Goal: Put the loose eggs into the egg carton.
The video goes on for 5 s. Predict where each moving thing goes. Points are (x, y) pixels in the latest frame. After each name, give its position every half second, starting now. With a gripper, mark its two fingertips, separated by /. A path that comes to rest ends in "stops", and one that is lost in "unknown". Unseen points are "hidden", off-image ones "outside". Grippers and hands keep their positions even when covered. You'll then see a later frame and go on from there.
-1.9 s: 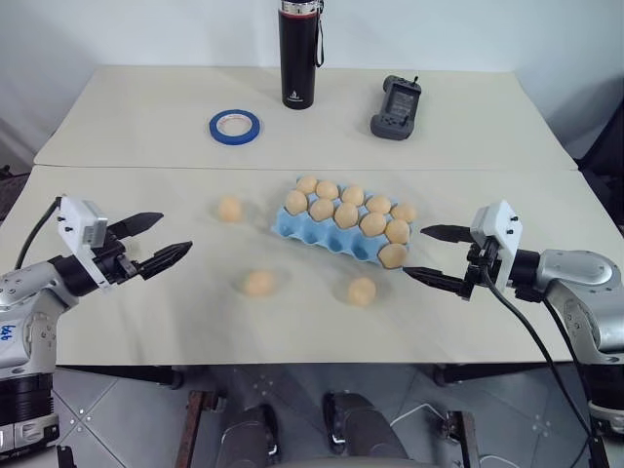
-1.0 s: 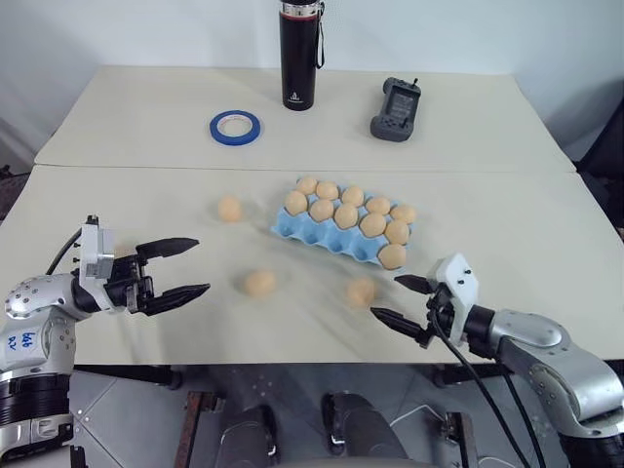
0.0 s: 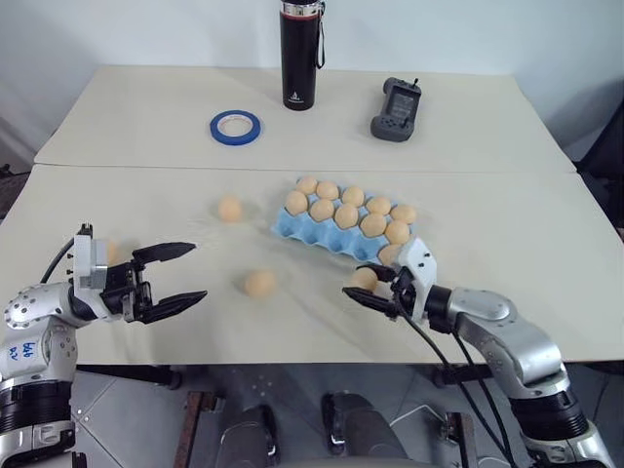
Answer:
brown egg: (364, 281) (366, 258) (365, 252) (367, 249) (365, 249) (369, 250) (370, 250) (374, 250) (376, 251) stops
brown egg: (259, 284) (259, 284) (259, 284) (261, 284) (261, 284) (264, 283) (266, 283) (270, 279) (306, 243) (341, 225) (353, 233)
brown egg: (230, 209) (230, 209) (230, 209) (231, 209) (232, 208) (235, 208) (238, 208) (243, 208) (245, 208) stops
brown egg: (105, 253) hidden hidden hidden (105, 250) (110, 249) (113, 247) (119, 244) (121, 243) stops
left gripper: (197, 245)/(208, 292) (198, 251)/(209, 296) (201, 249)/(213, 295) (196, 251)/(211, 295) (179, 263)/(205, 304) (219, 254)/(252, 289) (255, 251)/(284, 282) (281, 256)/(296, 274) (321, 221)/(335, 236) (357, 204)/(369, 219) (363, 199)/(385, 226)
right gripper: (356, 268)/(342, 289) (362, 238)/(343, 263) (363, 224)/(342, 254) (379, 222)/(358, 257) (406, 250)/(397, 293) (412, 267)/(411, 313) (407, 266)/(405, 314) (406, 261)/(402, 309) (409, 256)/(401, 302) (413, 255)/(402, 300) (417, 255)/(403, 297)

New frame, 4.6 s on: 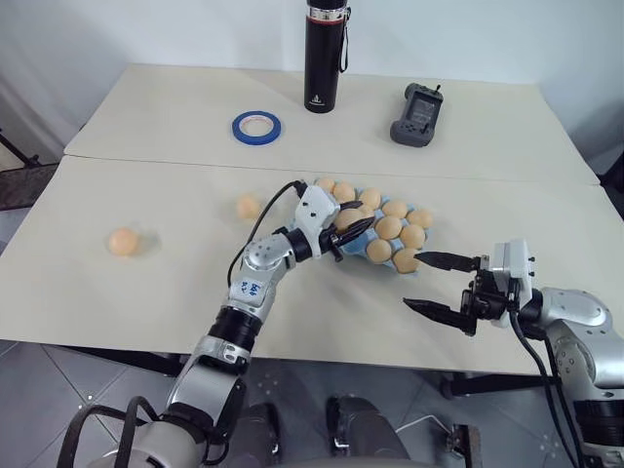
brown egg: (348, 222) (354, 236) stops
brown egg: (249, 207) (249, 207) (246, 207) (246, 207) (244, 207) (241, 207) (241, 206) (250, 203) (309, 208) (320, 217) (323, 230)
left gripper: (364, 202)/(375, 217) (363, 198)/(388, 228) (335, 213)/(360, 248) (239, 245)/(269, 275) (170, 226)/(210, 248) (199, 183)/(236, 204) (232, 185)/(262, 204) (244, 191)/(267, 203) (308, 194)/(328, 214) (318, 194)/(340, 219) (281, 201)/(308, 230)
right gripper: (413, 255)/(403, 299) (417, 255)/(403, 296) (416, 252)/(403, 294) (408, 251)/(397, 293) (400, 247)/(391, 289) (395, 245)/(386, 287) (397, 248)/(387, 289) (398, 248)/(387, 289) (400, 252)/(389, 292) stops

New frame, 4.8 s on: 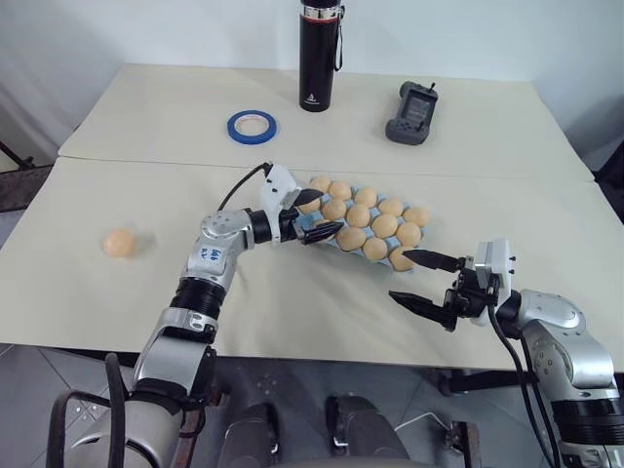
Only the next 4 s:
brown egg: (119, 243) (118, 244) (117, 244) (115, 245) (117, 245) (121, 244) (173, 205) (260, 185) (298, 209)
left gripper: (324, 192)/(344, 223) (218, 215)/(253, 241) (117, 243)/(165, 259) (56, 276)/(111, 272) (69, 245)/(118, 239) (98, 240)/(134, 235) (165, 195)/(194, 198) (256, 172)/(279, 184) (302, 180)/(320, 202)
right gripper: (402, 254)/(388, 292) (400, 253)/(388, 293) (397, 252)/(388, 293) (396, 251)/(388, 291) (395, 248)/(387, 290) (396, 250)/(386, 291) (398, 249)/(387, 289) (408, 246)/(392, 284) (417, 248)/(397, 284)

